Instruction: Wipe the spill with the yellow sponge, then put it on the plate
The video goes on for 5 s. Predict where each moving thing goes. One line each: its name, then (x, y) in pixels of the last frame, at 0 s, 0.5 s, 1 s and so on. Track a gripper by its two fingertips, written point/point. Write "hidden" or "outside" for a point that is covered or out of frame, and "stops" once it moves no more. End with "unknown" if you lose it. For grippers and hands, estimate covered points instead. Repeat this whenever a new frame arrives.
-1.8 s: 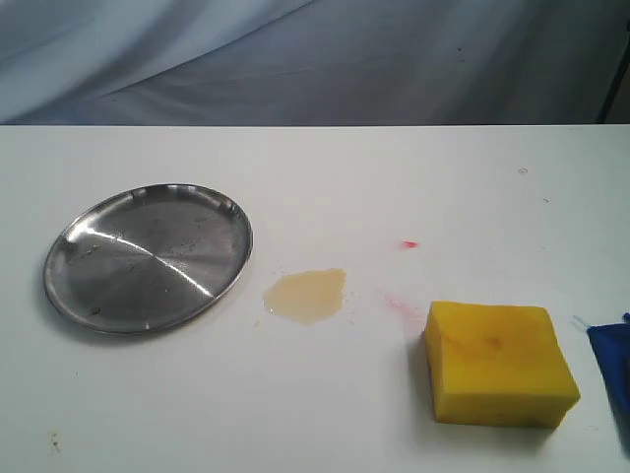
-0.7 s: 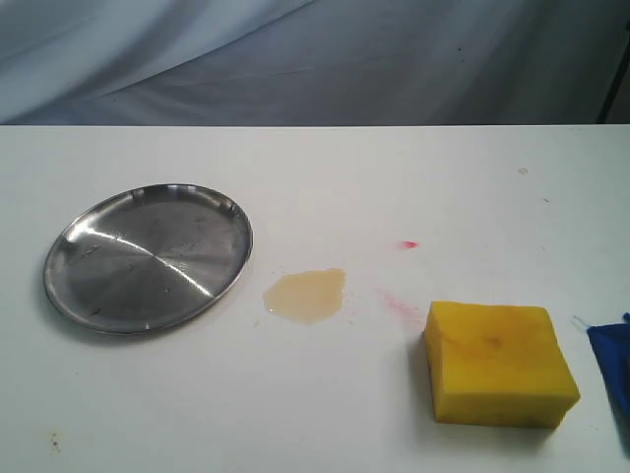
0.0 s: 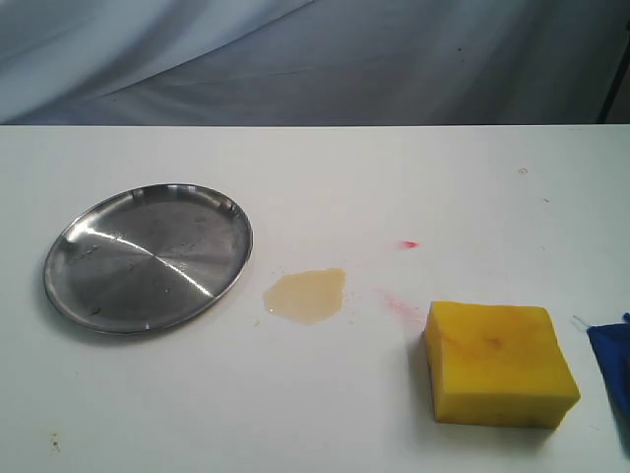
robot's right gripper: outside outside outside outside outside outside (539, 219)/(539, 219) (485, 302)/(566, 298) (492, 301)/(574, 309) (485, 312)/(566, 322) (484, 315)/(562, 324)

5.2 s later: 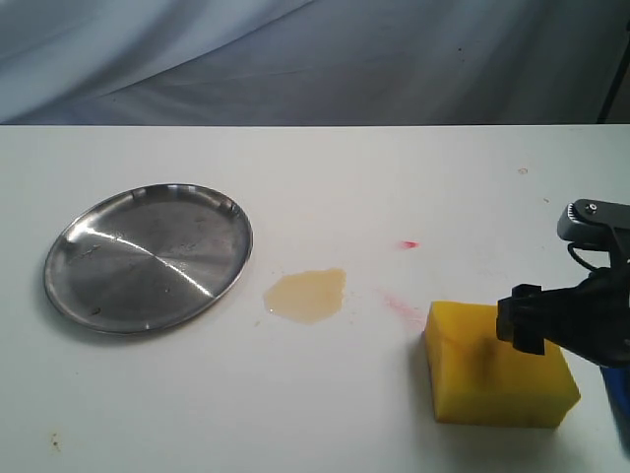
yellow sponge: (499, 364) (499, 364) (499, 364) (459, 313) (409, 281) (355, 278) (302, 286) (296, 287) (301, 286) (307, 286) (298, 338)
robot's right gripper: (499, 325)/(578, 336) (498, 331)/(571, 340) (498, 343)/(567, 352) (500, 335)/(512, 337) (429, 265)/(438, 267) (368, 255)/(376, 257) (306, 267)/(314, 268) (296, 298)/(304, 298) (370, 292)/(377, 293) (315, 270)/(321, 271) (308, 340)/(315, 339)

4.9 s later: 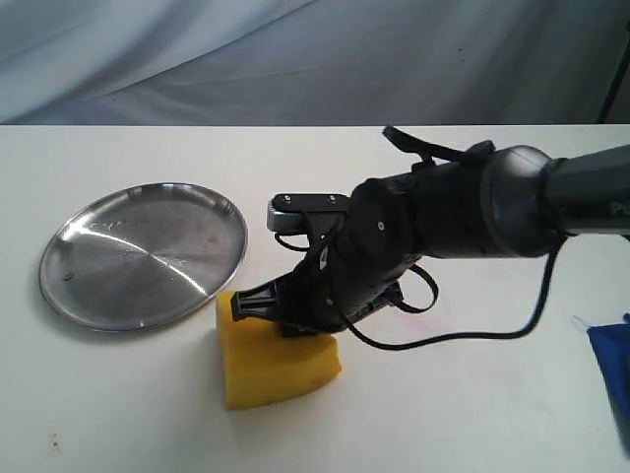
yellow sponge: (277, 347) (382, 303) (339, 269) (359, 304) (380, 338) (371, 277) (320, 283) (337, 294) (406, 296) (370, 267) (300, 292)
robot's right gripper: (288, 330)/(296, 329) (389, 288)/(396, 289) (342, 259)/(349, 260) (305, 301)/(312, 300) (388, 317)/(395, 317) (388, 260)/(394, 261) (316, 258)/(322, 258) (317, 320)/(324, 319) (417, 293)/(424, 294) (380, 251)/(386, 251) (300, 277)/(306, 276)

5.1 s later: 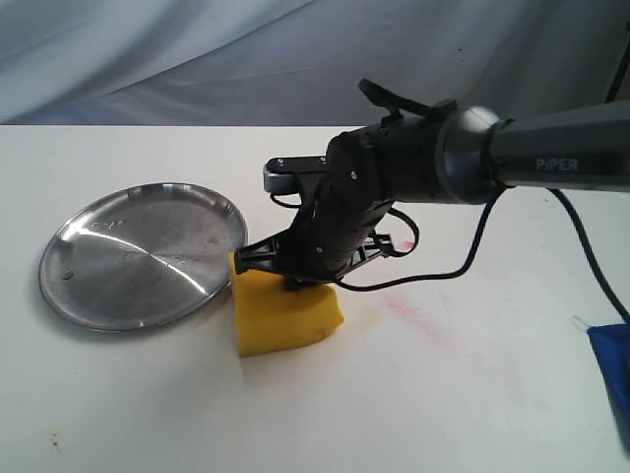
yellow sponge: (285, 301) (345, 335) (365, 287) (307, 314) (321, 315) (236, 251) (169, 249) (167, 252) (161, 253) (170, 255) (183, 249)
robot's right gripper: (291, 289)/(297, 288) (349, 333)/(356, 332) (387, 275)/(393, 276) (300, 284)/(306, 284) (327, 300)/(333, 300) (279, 228)/(285, 228) (160, 228)/(167, 228) (176, 235)/(182, 235) (166, 238)/(172, 238) (177, 232)/(183, 232) (186, 242)/(192, 241)

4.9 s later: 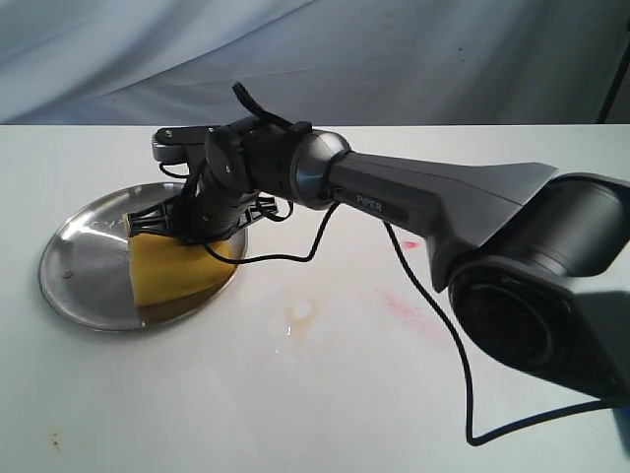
yellow sponge: (180, 256) (195, 222) (264, 215) (369, 246) (370, 269) (312, 283) (281, 296) (233, 317) (172, 235) (141, 227) (141, 242)
round steel plate: (144, 256) (144, 256) (144, 256) (144, 256) (144, 256) (144, 256) (144, 256) (144, 256) (120, 252) stops
robot's right gripper: (186, 242)/(192, 241) (173, 195)/(179, 194) (254, 187)/(259, 185) (391, 218)/(396, 215) (365, 249)/(369, 245) (284, 279)/(288, 274) (254, 302)/(259, 299) (213, 297)/(219, 293) (174, 211)/(180, 209) (148, 212)/(153, 212) (149, 234)/(154, 233)

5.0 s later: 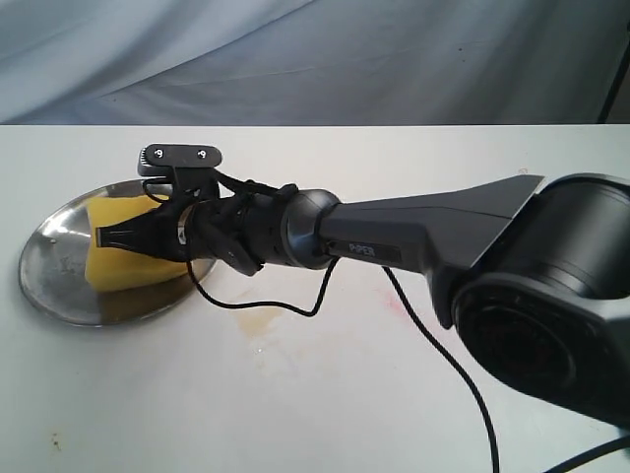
yellow sponge: (141, 242) (167, 251) (188, 257) stops
round steel plate: (122, 252) (135, 262) (146, 267) stops
robot's right gripper: (149, 234)/(154, 233) (180, 241)/(185, 240) (200, 243)/(205, 243) (195, 234)/(202, 233) (168, 163)/(218, 160) (425, 83)/(450, 87) outside outside outside outside outside

